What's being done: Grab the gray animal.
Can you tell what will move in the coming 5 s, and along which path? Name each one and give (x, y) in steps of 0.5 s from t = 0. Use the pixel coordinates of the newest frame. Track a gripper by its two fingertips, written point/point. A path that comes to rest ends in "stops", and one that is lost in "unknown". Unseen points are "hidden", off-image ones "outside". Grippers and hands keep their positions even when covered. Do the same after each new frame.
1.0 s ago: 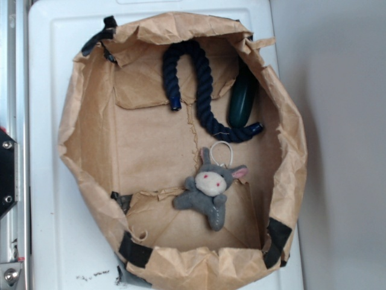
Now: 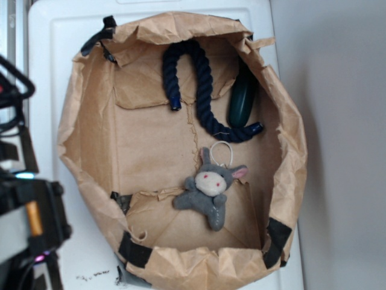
gray plush donkey: (209, 190) (209, 190) (209, 190) (209, 190) (209, 190) (209, 190) (209, 190) (209, 190) (226, 195) (226, 190) (213, 154)
black robot gripper: outside (84, 160)/(84, 224) (145, 137)/(145, 196) (171, 150)/(178, 204) (204, 148)/(223, 196) (185, 149)/(207, 190) (180, 160)/(202, 197) (191, 176)/(215, 206) (213, 196)/(225, 207) (214, 191)/(226, 202) (204, 153)/(216, 166)

